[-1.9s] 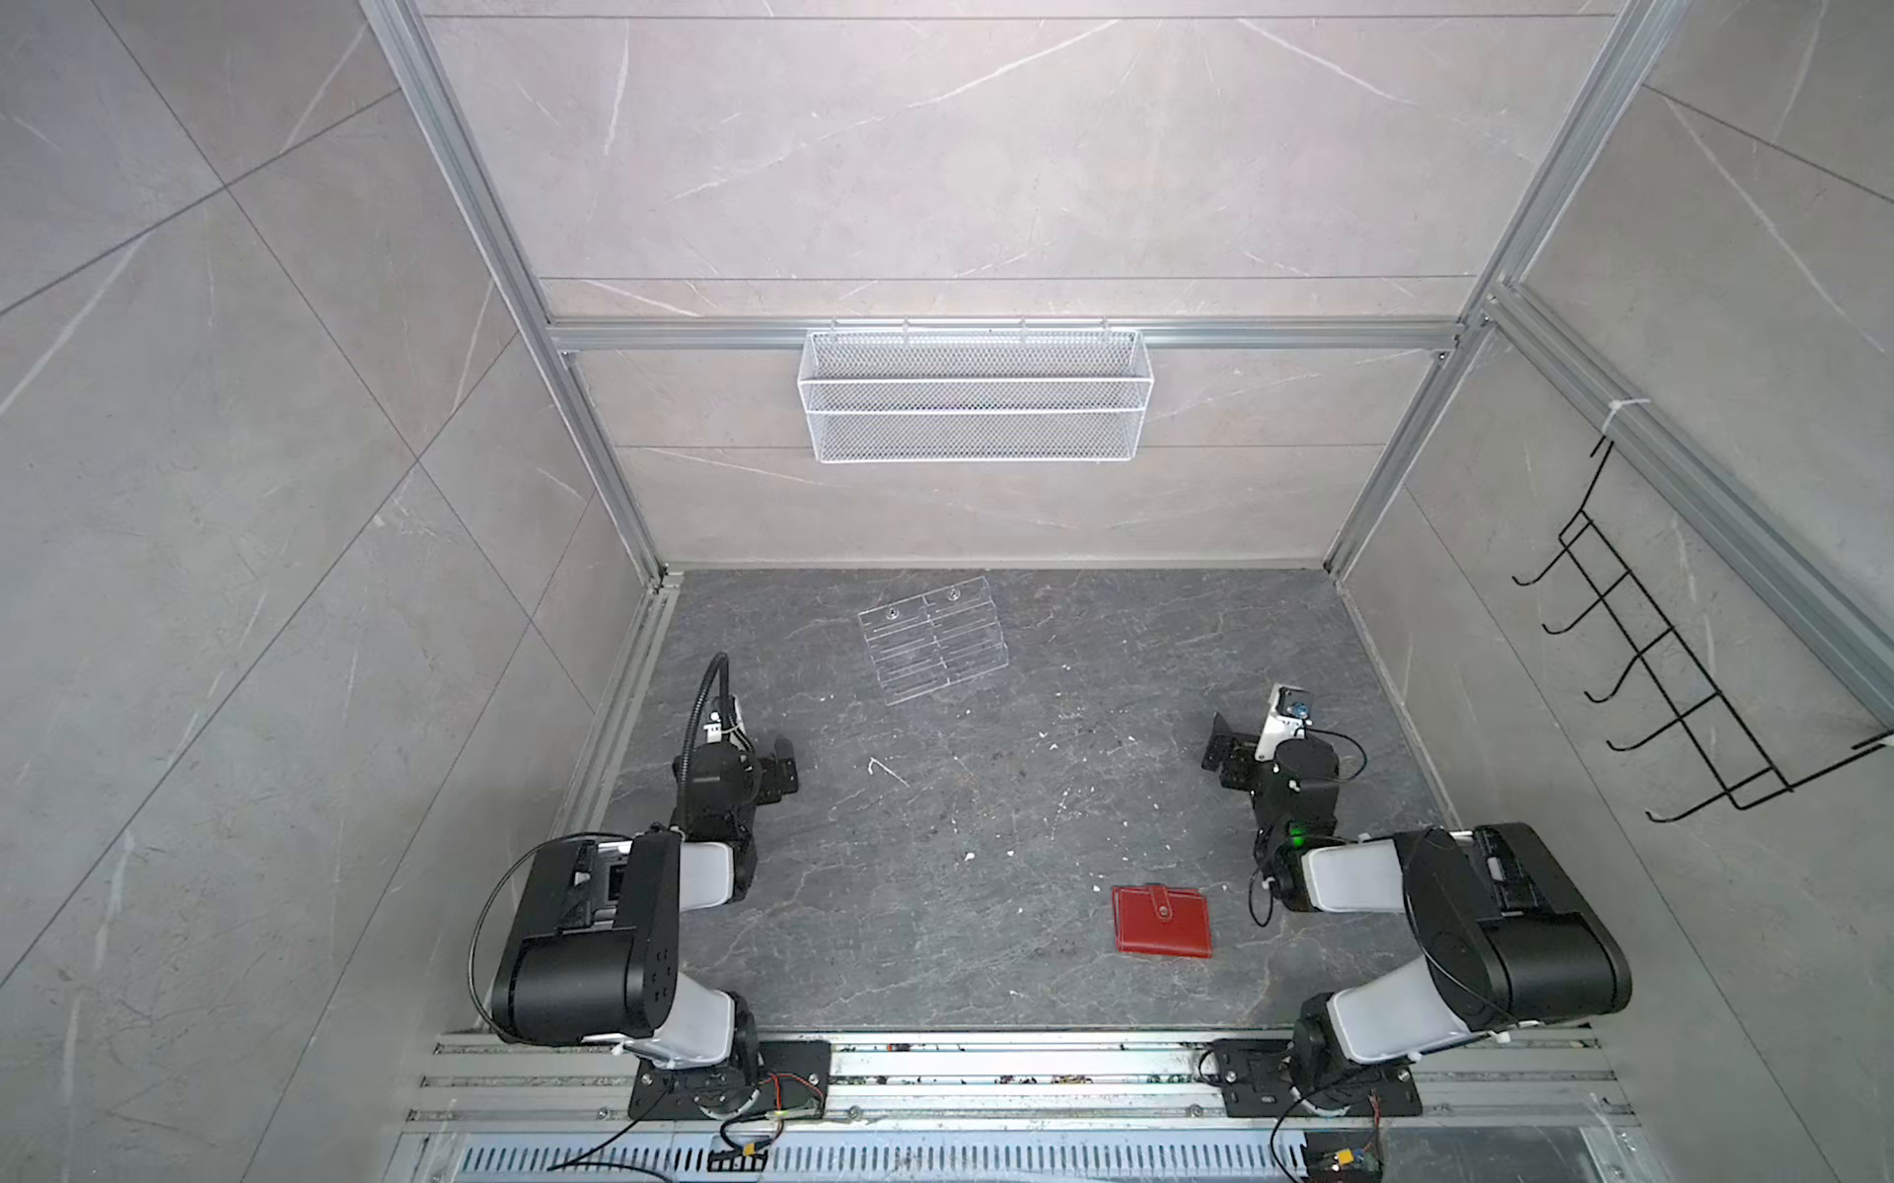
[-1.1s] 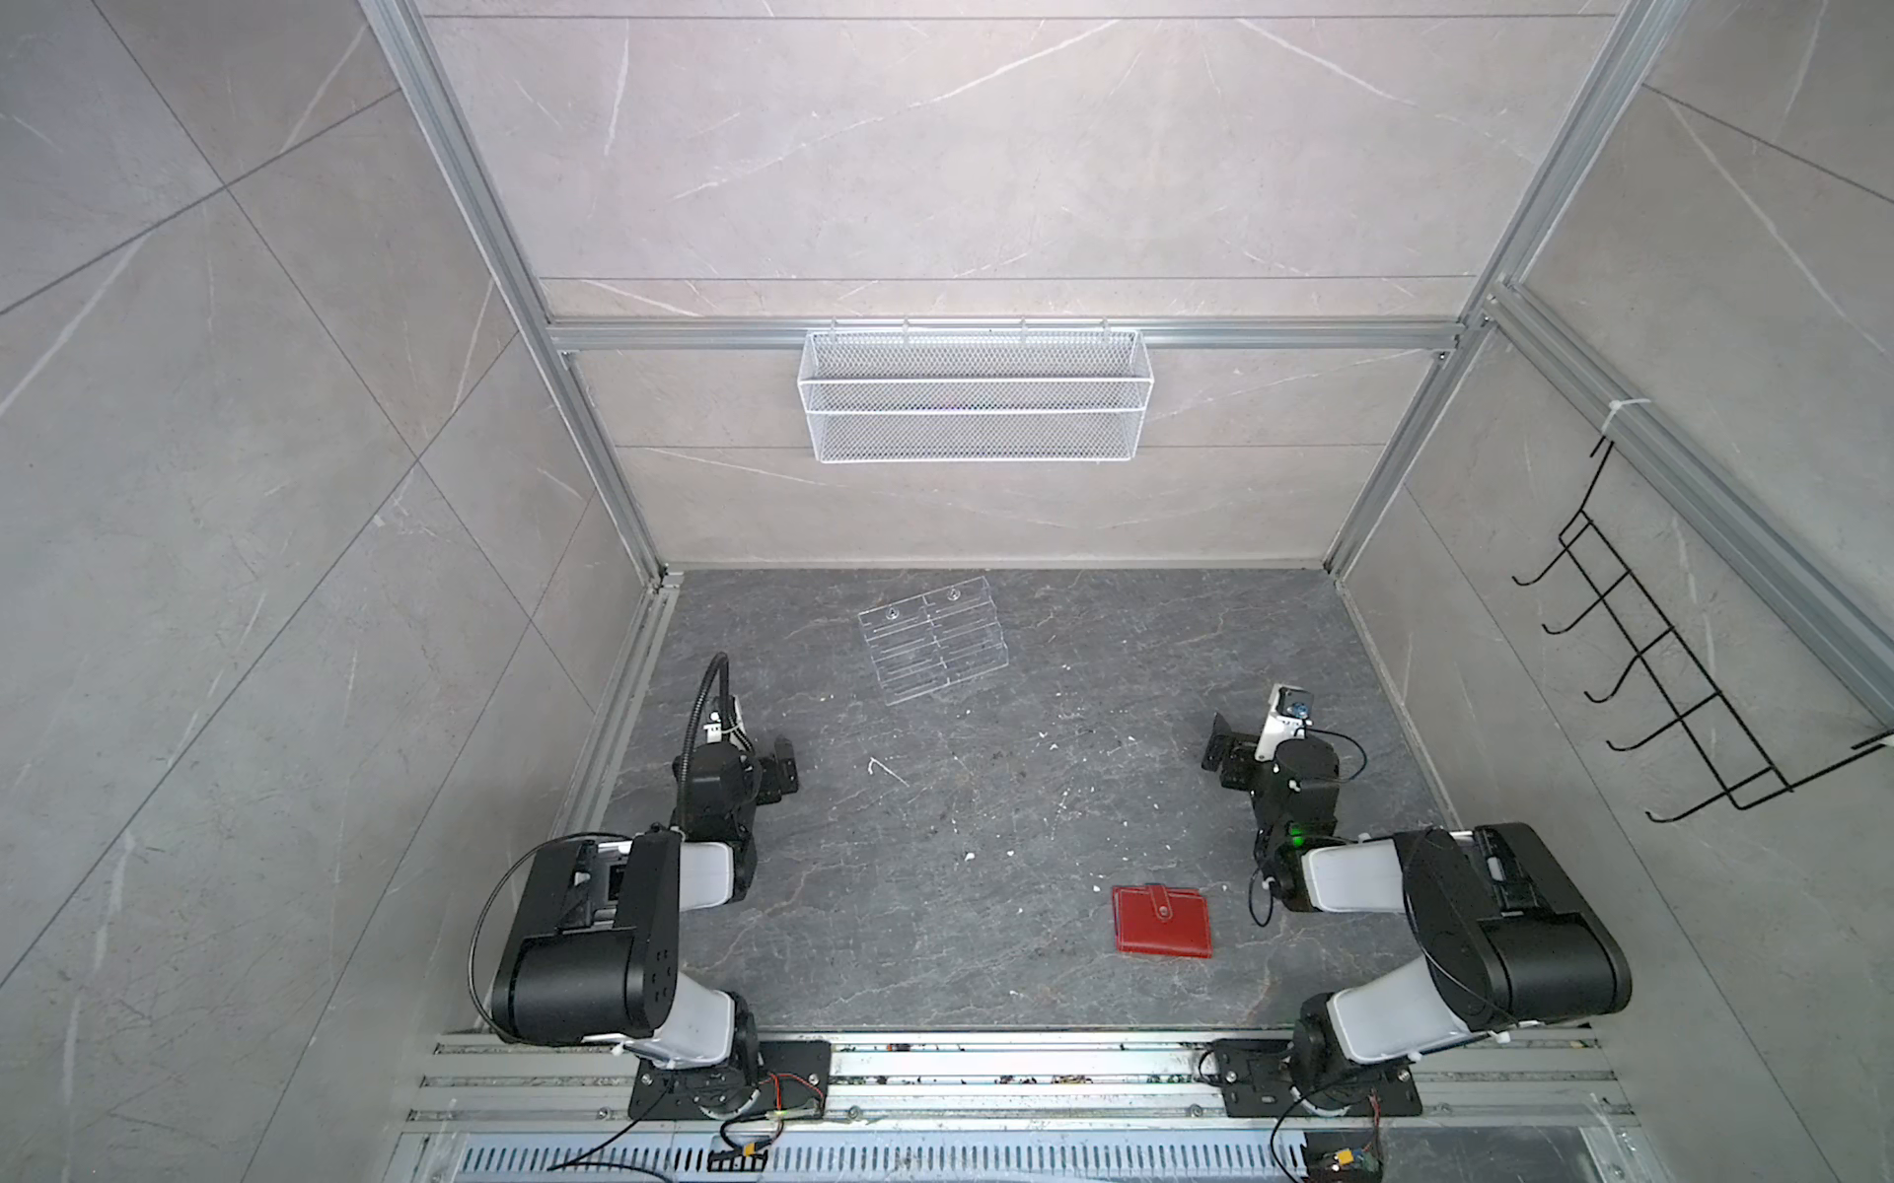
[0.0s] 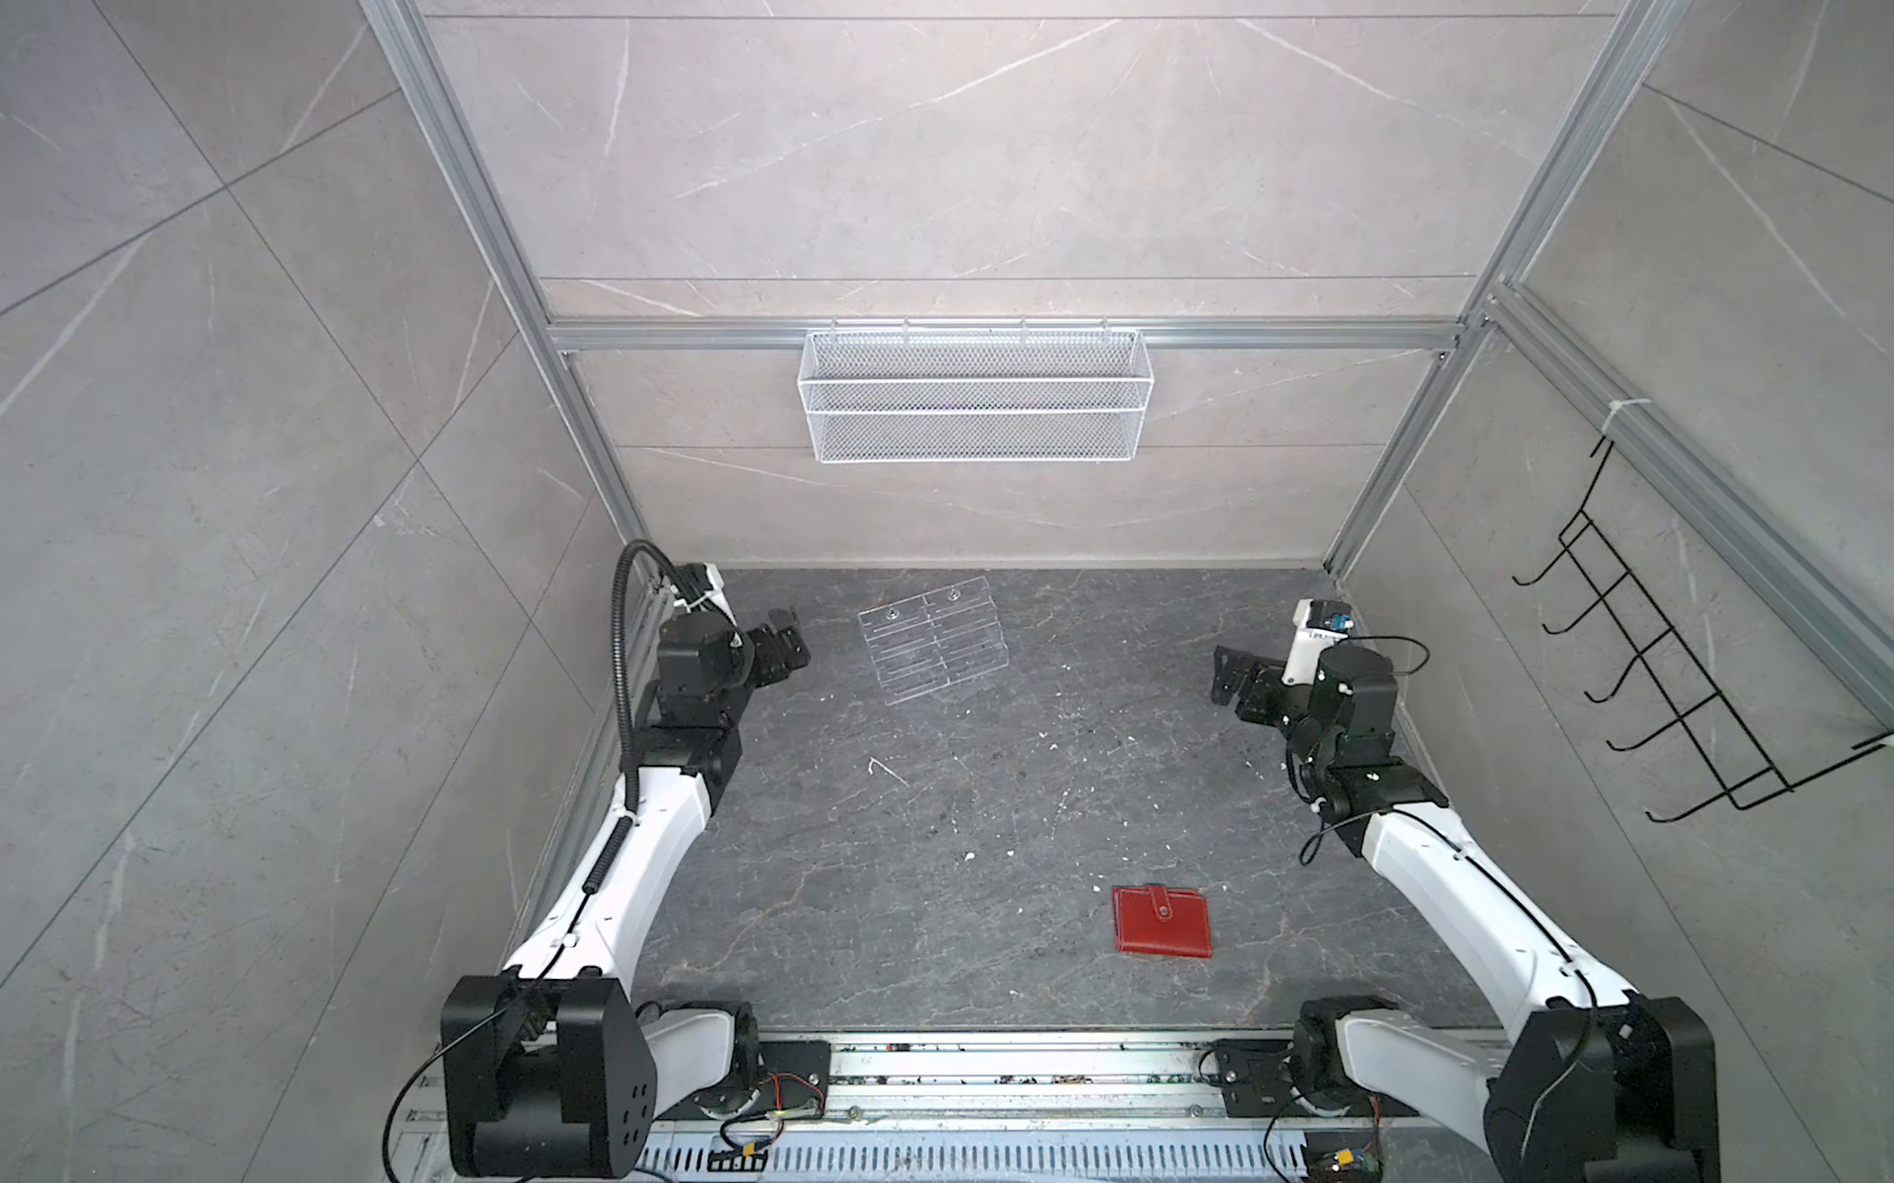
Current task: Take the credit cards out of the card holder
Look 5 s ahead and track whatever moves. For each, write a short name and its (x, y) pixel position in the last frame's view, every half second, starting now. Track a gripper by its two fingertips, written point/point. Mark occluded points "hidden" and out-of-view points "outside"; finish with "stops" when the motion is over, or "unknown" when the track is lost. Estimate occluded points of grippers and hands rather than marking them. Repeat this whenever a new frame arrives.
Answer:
red card holder: (1160, 920) (1160, 920) (1160, 920) (1160, 920) (1157, 920) (1151, 920) (1130, 911) (1083, 883) stops
robot's left gripper: (725, 636)/(794, 613) (864, 695)/(912, 678) (1001, 802)/(1047, 789) (1082, 884)/(1124, 871) (1109, 929)/(1142, 915) (1115, 926)/(1116, 926) (1099, 905)/(1100, 905) (1062, 867)/(1063, 867) stops
robot's right gripper: (1219, 650)/(1291, 665) (1169, 715)/(1231, 731) (1183, 846)/(1221, 866) (1189, 904)/(1214, 918) (1179, 922)/(1202, 932) (1166, 923)/(1190, 932) (1121, 878)/(1181, 894) (1086, 867)/(1135, 864) (1068, 876)/(1108, 869) stops

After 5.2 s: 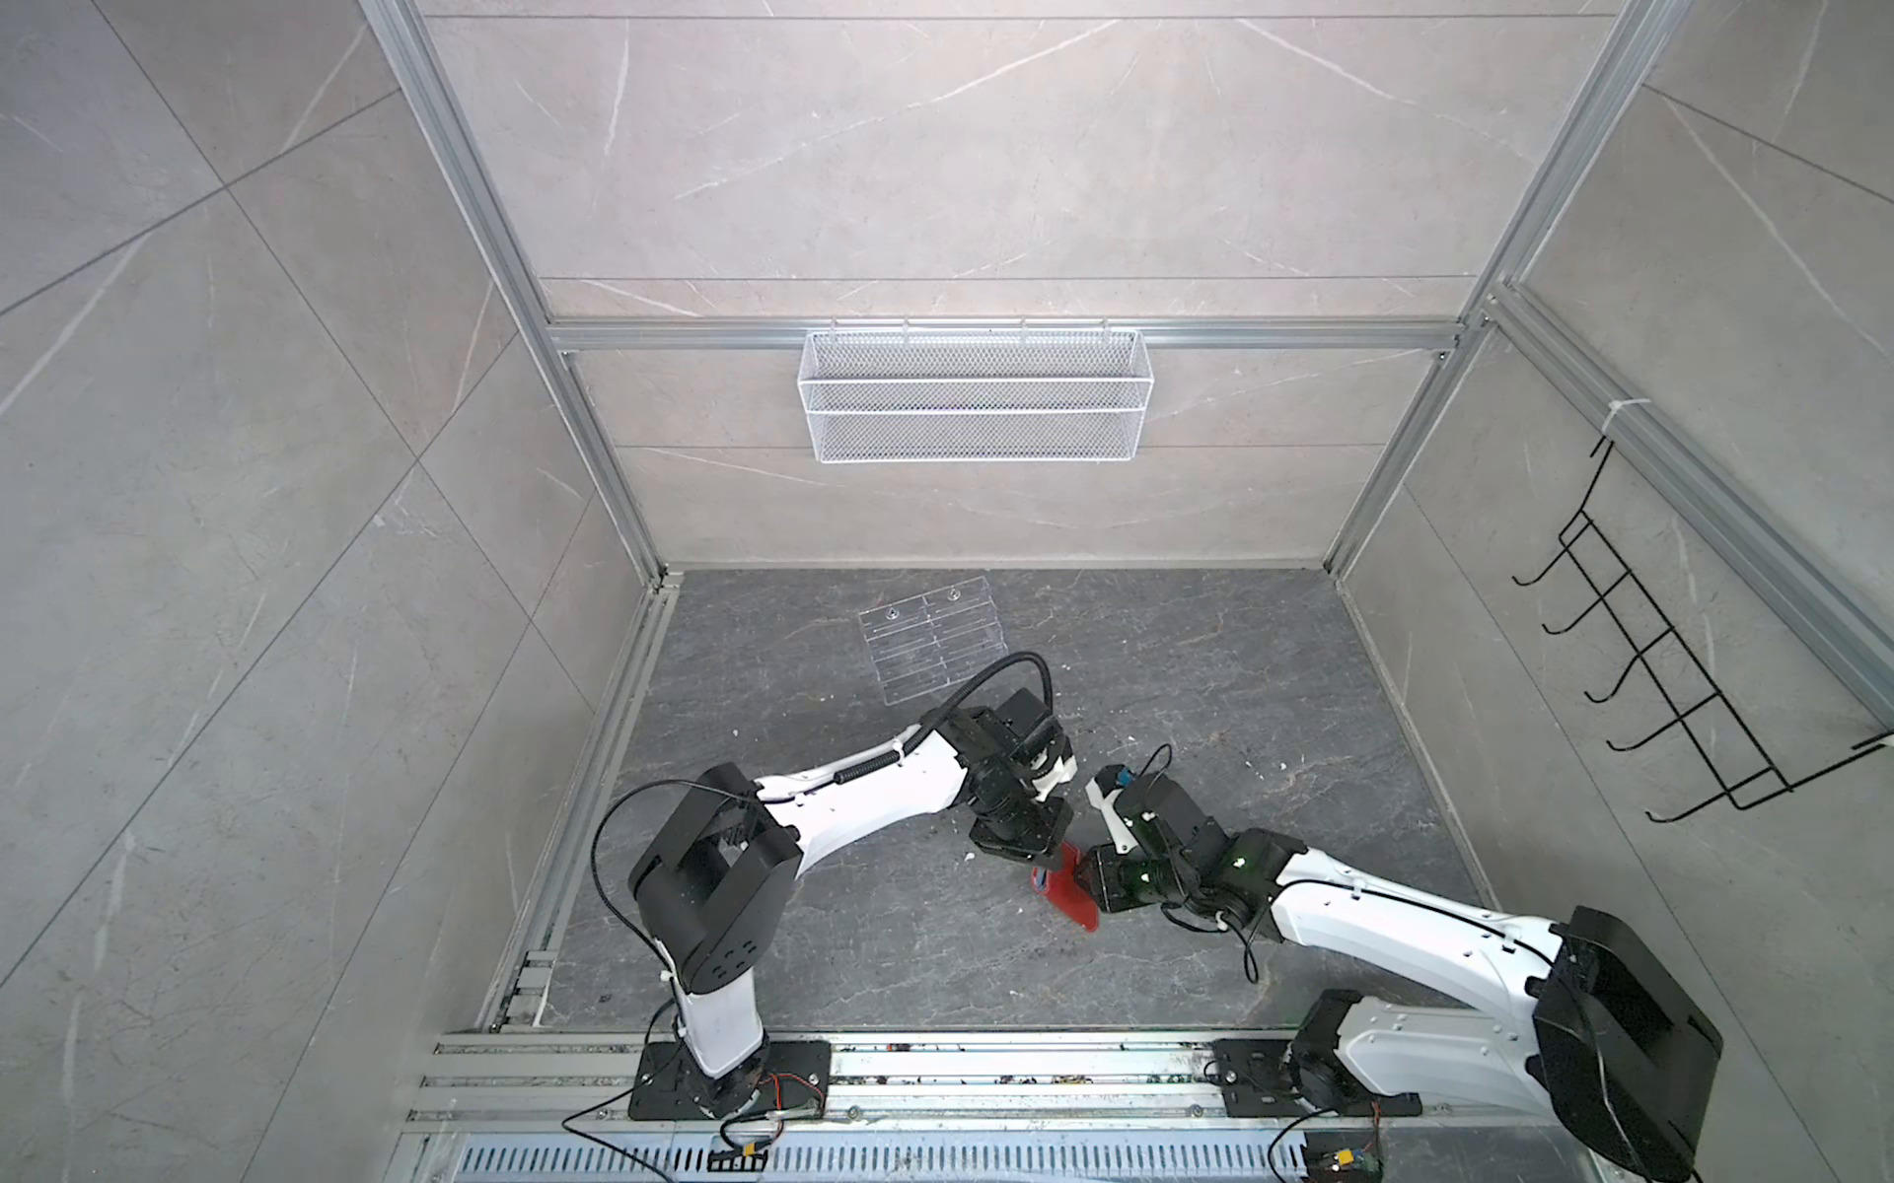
red card holder: (1074, 884) (1086, 869) (1097, 865) (1103, 857) (1084, 860) (1051, 868) stops
robot's left gripper: (1059, 869)/(1060, 869) (1063, 861)/(1064, 862) (1071, 856)/(1072, 856) (1071, 852)/(1072, 852) (1022, 858)/(1023, 859) (1020, 845)/(1021, 845) (1019, 792)/(1044, 804) (948, 826)/(992, 812) (986, 850)/(1024, 831) (1006, 865)/(1038, 845) (1009, 860)/(1037, 843)
robot's right gripper: (1077, 875)/(1093, 872) (1091, 862)/(1094, 861) (1109, 855)/(1111, 854) (1113, 850)/(1116, 850) (1144, 846)/(1147, 846) (1138, 845)/(1161, 844) (1111, 848)/(1143, 849) (1050, 849)/(1058, 849) (1074, 833)/(1079, 833) (1081, 825)/(1085, 825) (1081, 849)/(1086, 850)

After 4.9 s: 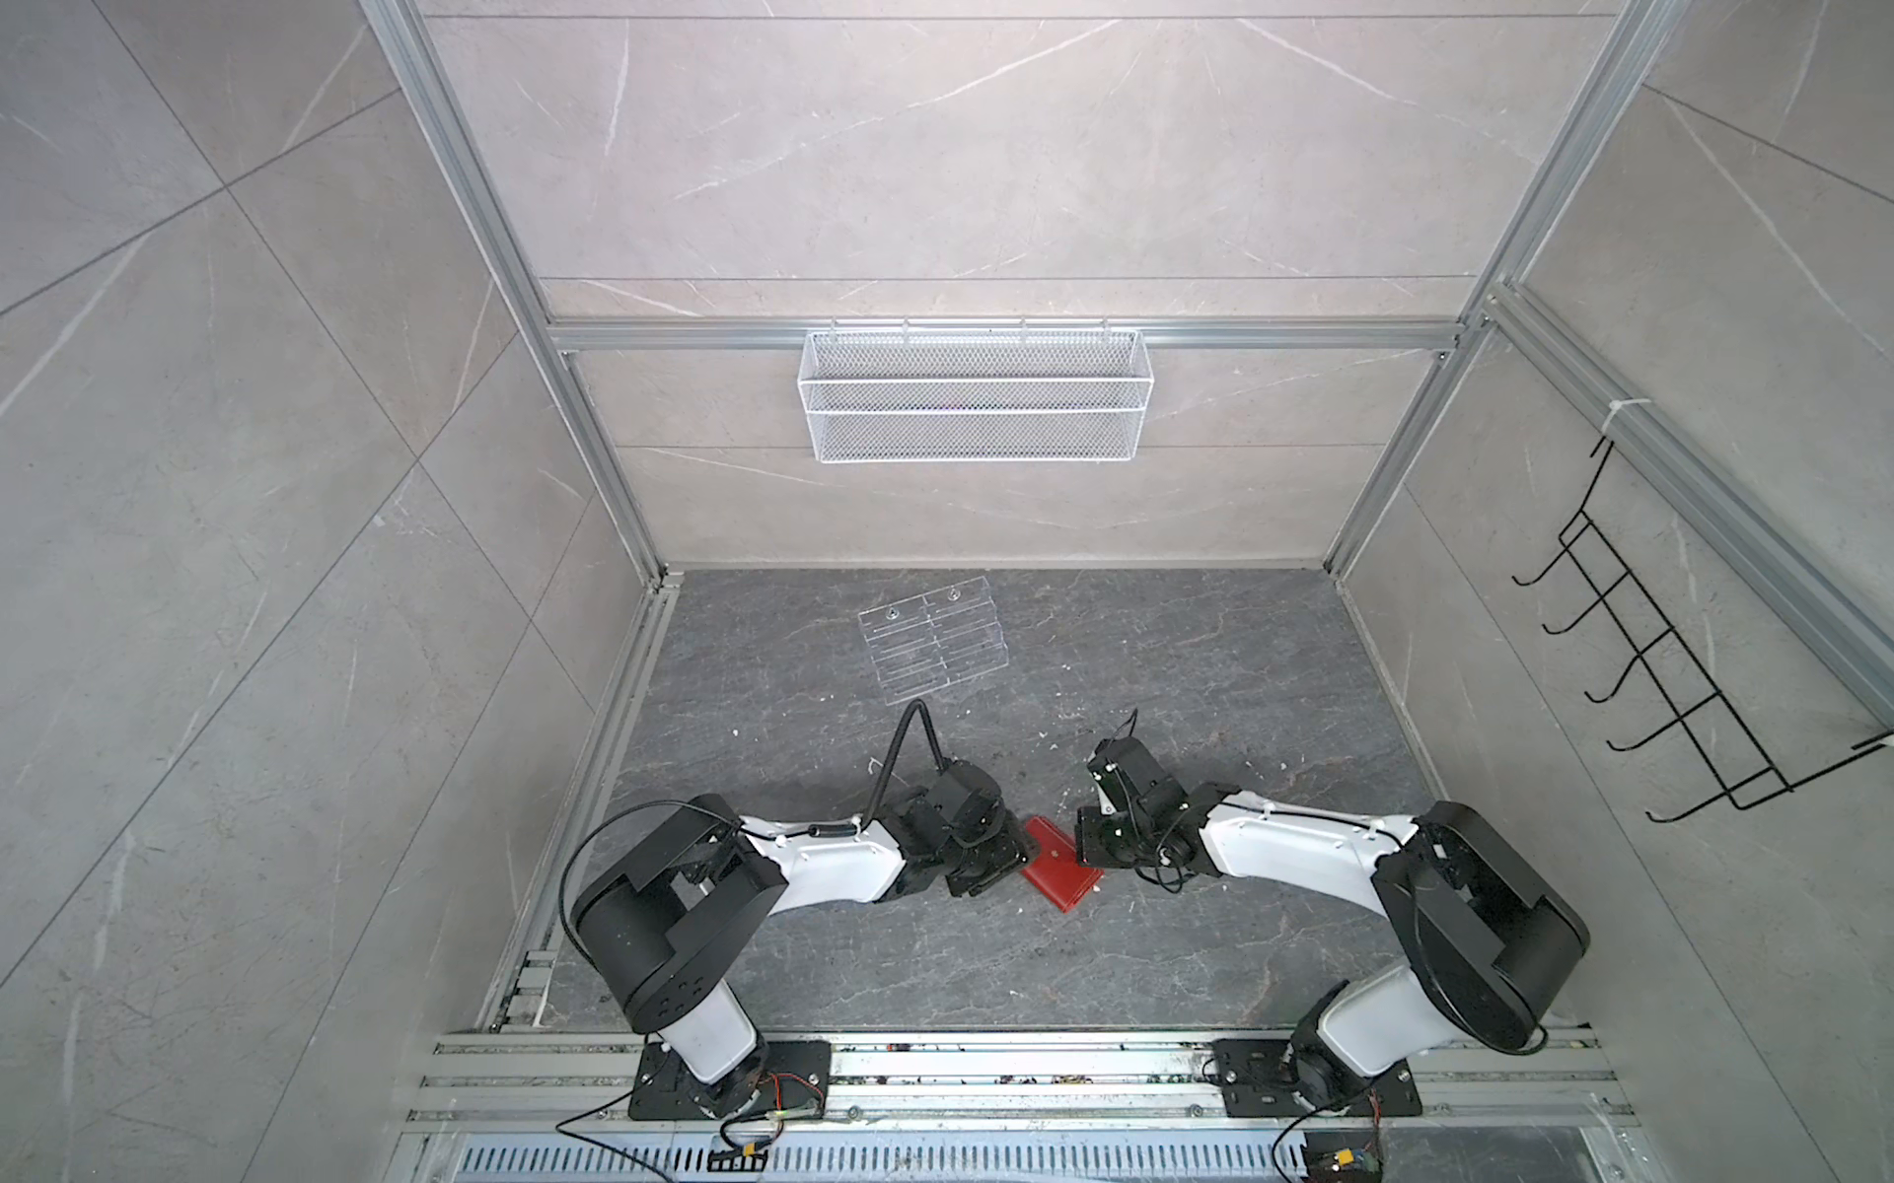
robot's left gripper: (1011, 865)/(1038, 848) (985, 841)/(1022, 821) (1027, 829)/(1078, 828) (1010, 857)/(1066, 864) (1004, 855)/(1062, 866) (1014, 860)/(1048, 867) (1018, 864)/(1020, 864) (981, 852)/(989, 851) (981, 873)/(983, 873) stops
robot's right gripper: (1080, 844)/(1085, 844) (1064, 862)/(1071, 863) (1085, 844)/(1092, 846) (1095, 844)/(1101, 846) (1093, 843)/(1099, 845) (1095, 845)/(1100, 847) (1093, 847)/(1099, 849) (1050, 851)/(1058, 852) (1026, 838)/(1033, 839) (1029, 855)/(1036, 856) (1046, 856)/(1053, 856)

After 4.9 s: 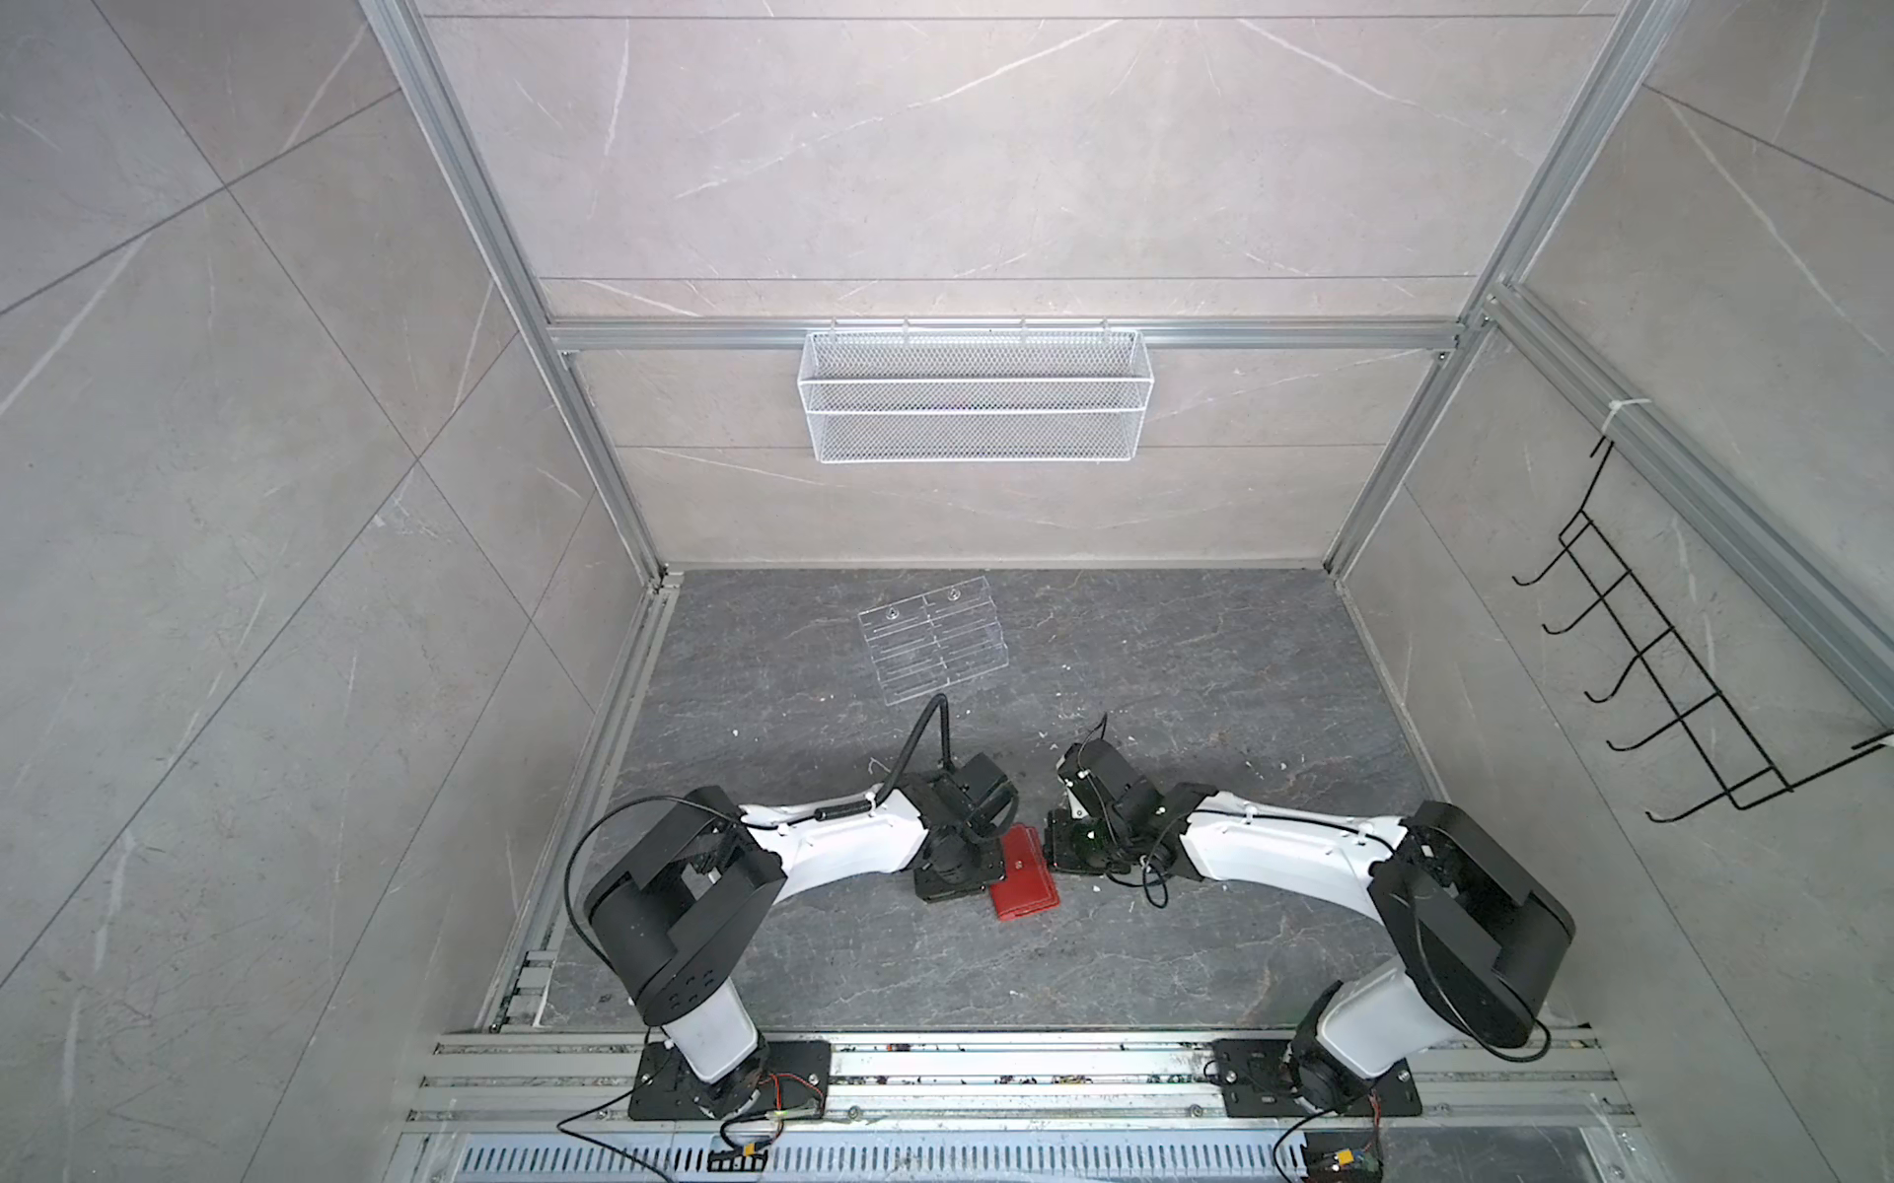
robot's left gripper: (978, 884)/(979, 883) (982, 884)/(983, 884) (983, 883)/(984, 883) (983, 883)/(985, 882) (958, 847)/(979, 838) (970, 850)/(1001, 835) (974, 855)/(1001, 842) (963, 857)/(996, 843) (945, 844)/(976, 828) (932, 868)/(962, 850) (937, 863)/(966, 845)
robot's right gripper: (1044, 851)/(1051, 852) (1041, 860)/(1047, 860) (1038, 859)/(1045, 859) (1028, 852)/(1038, 851) (1010, 849)/(1020, 848) (1006, 848)/(1017, 847) (1006, 850)/(1016, 850) (999, 851)/(1009, 851) (979, 856)/(988, 856) (1005, 850)/(1037, 851) (997, 866)/(1025, 867)

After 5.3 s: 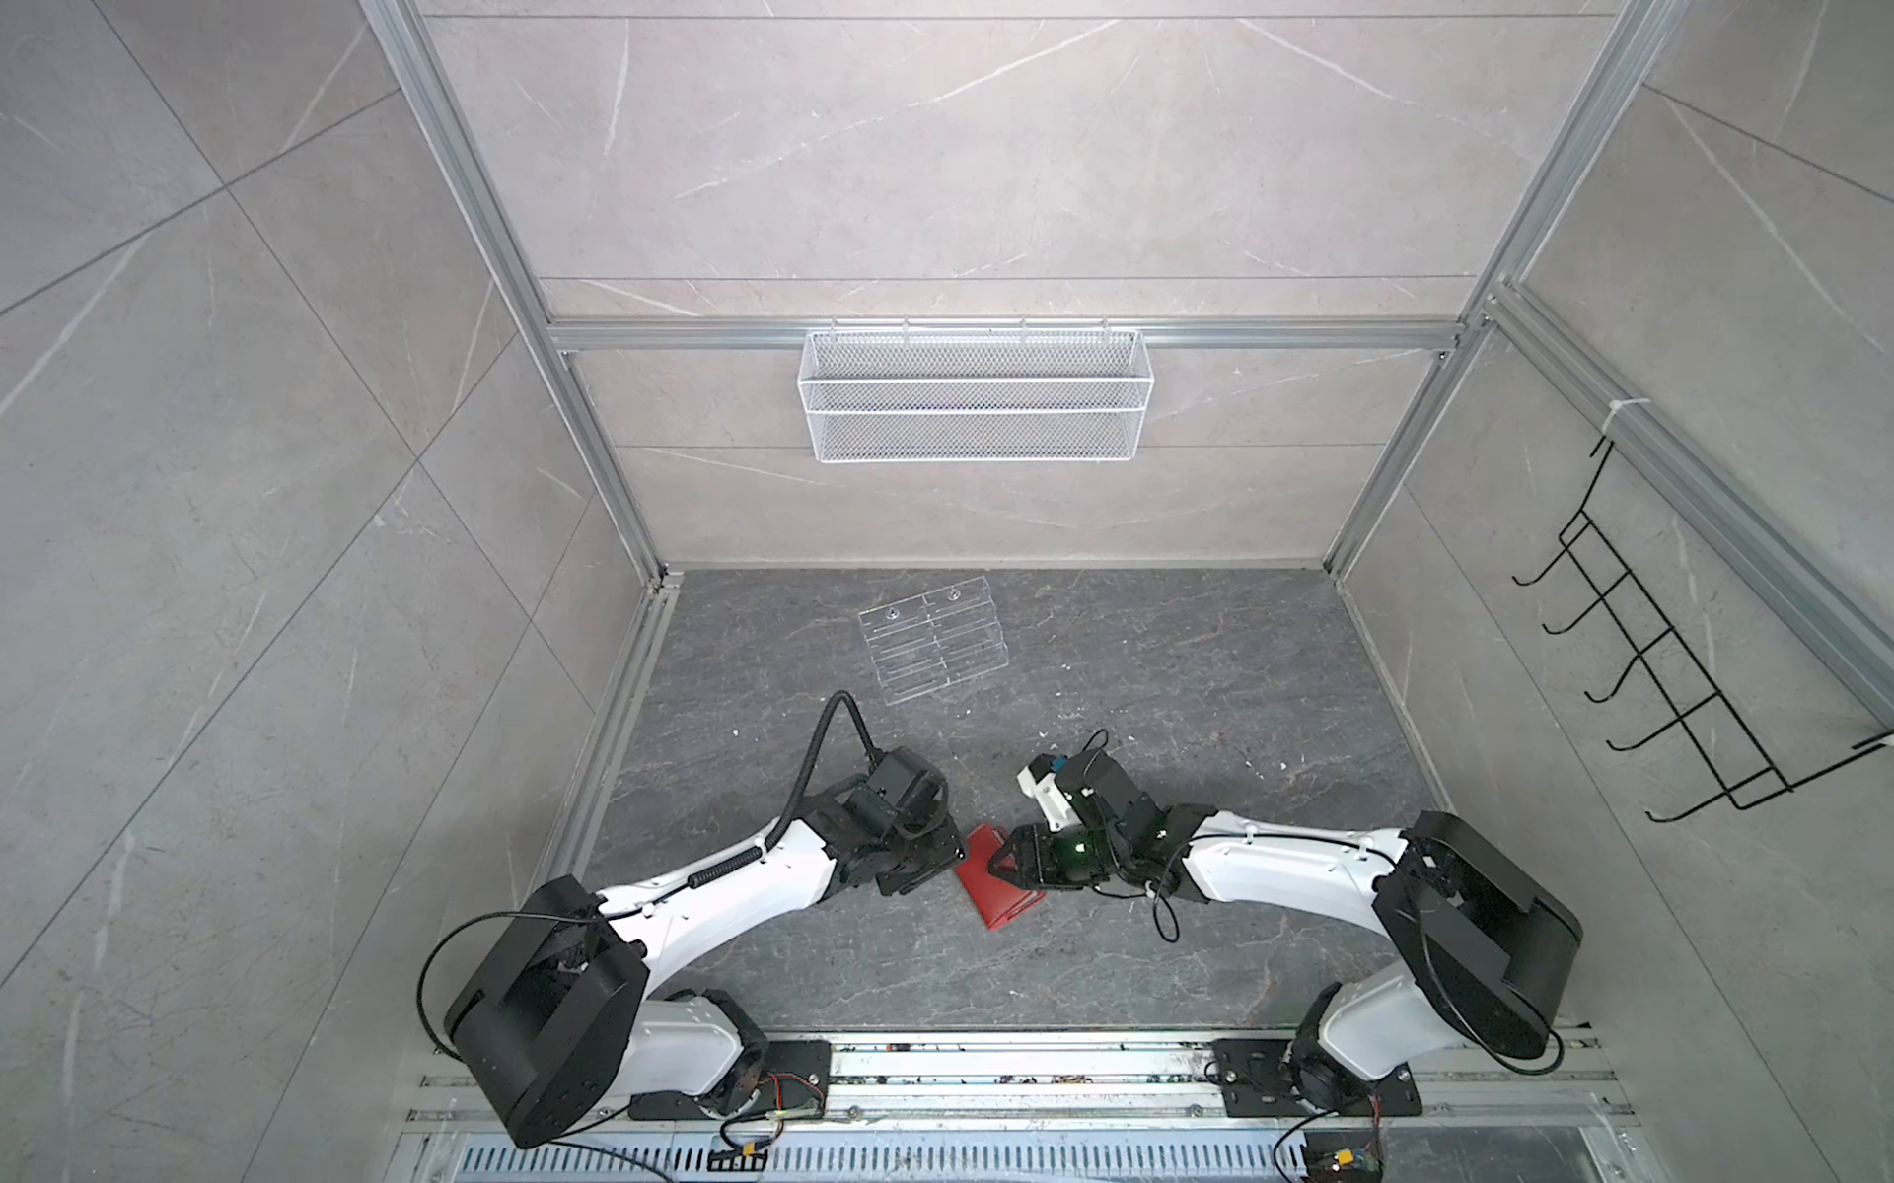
robot's left gripper: (937, 863)/(966, 845) (912, 834)/(942, 814) (929, 824)/(946, 813) (938, 888)/(942, 886) (941, 888)/(942, 888) (941, 889)/(942, 888) (941, 888)/(942, 888) (940, 889)/(941, 889) (940, 889)/(941, 889) (911, 868)/(937, 852) (888, 929)/(923, 899)
robot's right gripper: (989, 868)/(1014, 869) (949, 890)/(968, 888) (932, 921)/(947, 918) (938, 915)/(954, 912) (988, 876)/(1021, 872) (991, 855)/(1024, 849) (989, 864)/(1022, 859) (987, 864)/(1020, 860) (978, 892)/(1010, 890) stops

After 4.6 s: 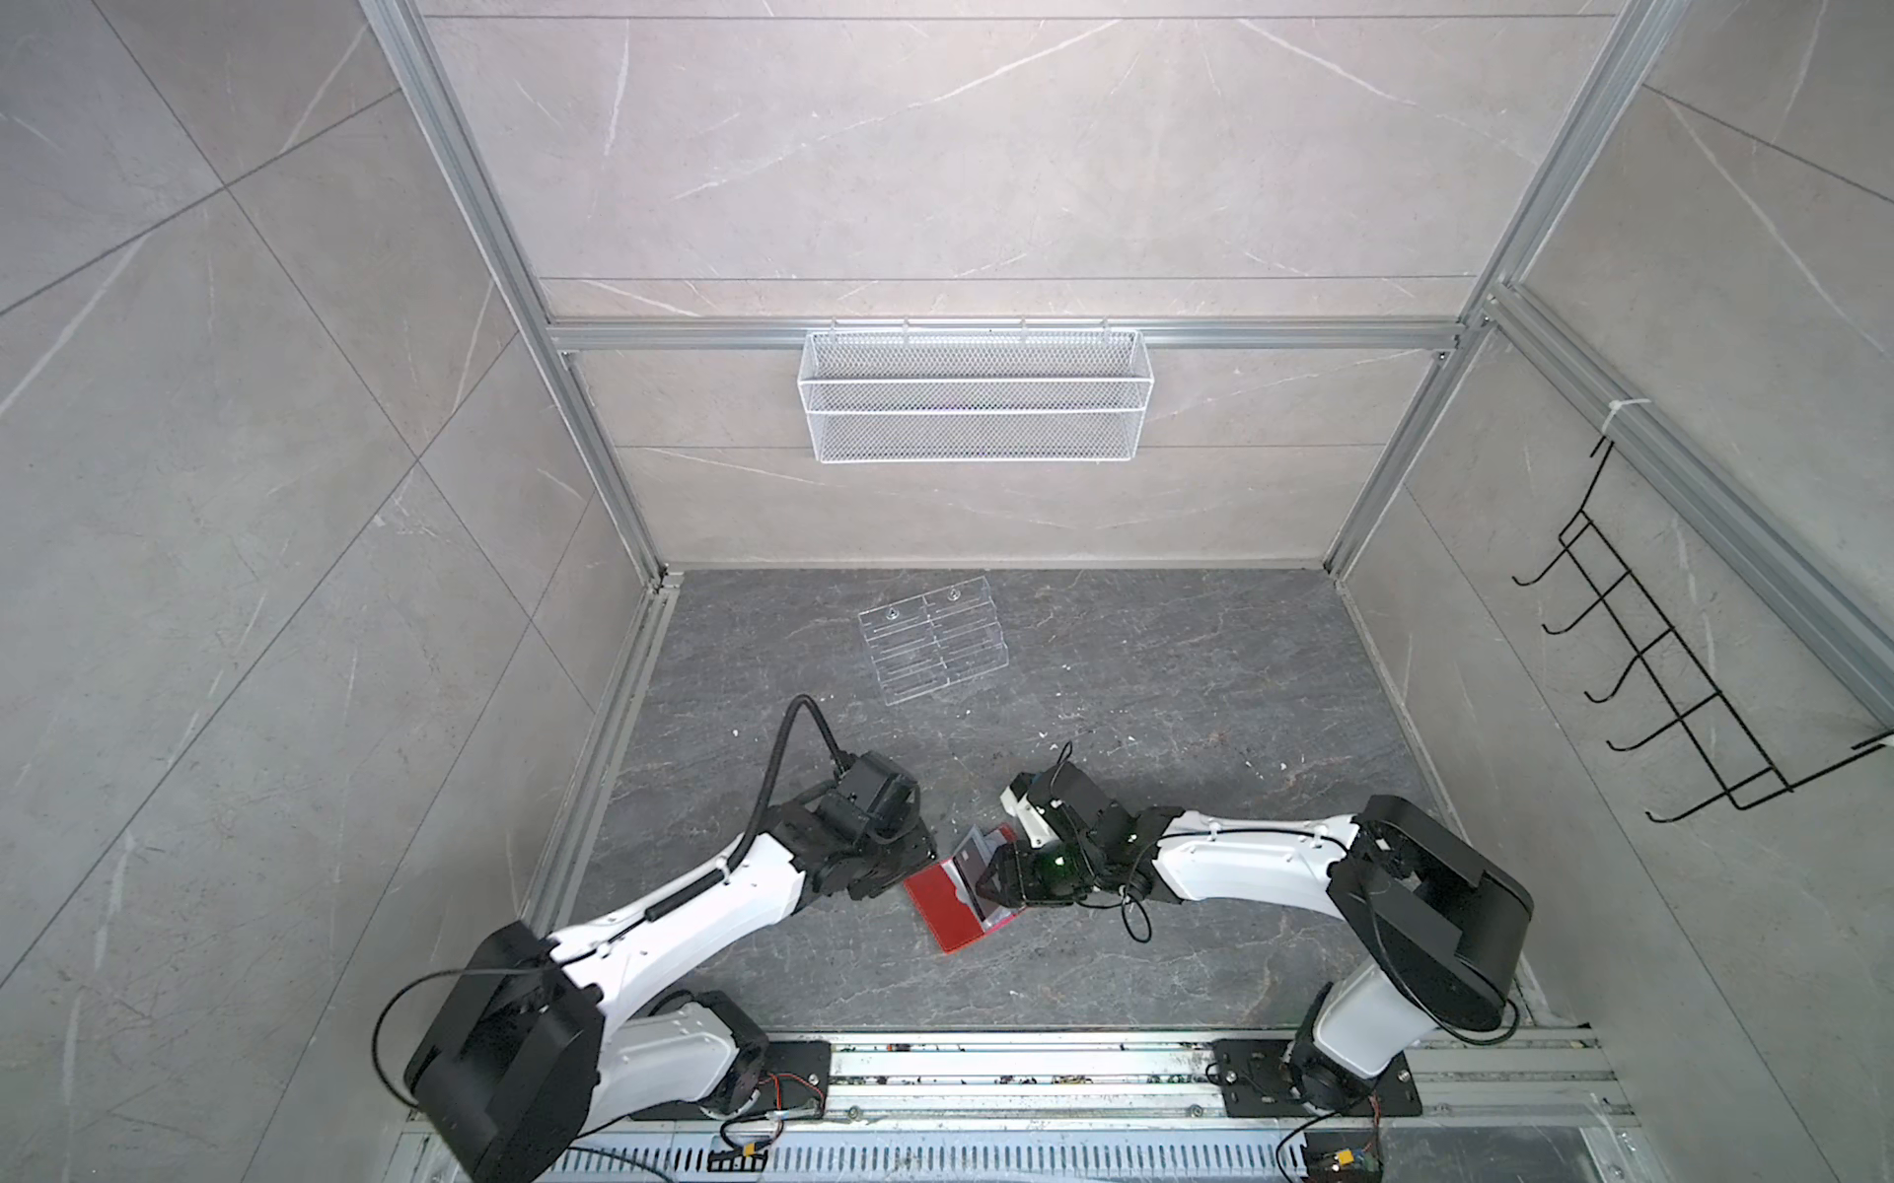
red card holder: (974, 890) (977, 890) (977, 891) (957, 895) (937, 899) (924, 899) (912, 899) (909, 899) (956, 886) (950, 892) (927, 901)
robot's left gripper: (904, 865)/(935, 845) (889, 932)/(923, 902) (918, 909)/(935, 891) (915, 904)/(945, 866) (902, 908)/(934, 864) (900, 908)/(927, 862) (892, 912)/(916, 863) (885, 914)/(909, 863) (880, 907)/(907, 854) stops
robot's right gripper: (977, 891)/(1008, 891) (977, 890)/(1007, 891) (974, 891)/(1003, 891) (955, 899)/(984, 899) (948, 898)/(978, 897) (926, 896)/(956, 896) (904, 896)/(931, 897) (907, 895)/(918, 895) (959, 879)/(964, 878) (957, 886)/(972, 881) (925, 899)/(947, 890)

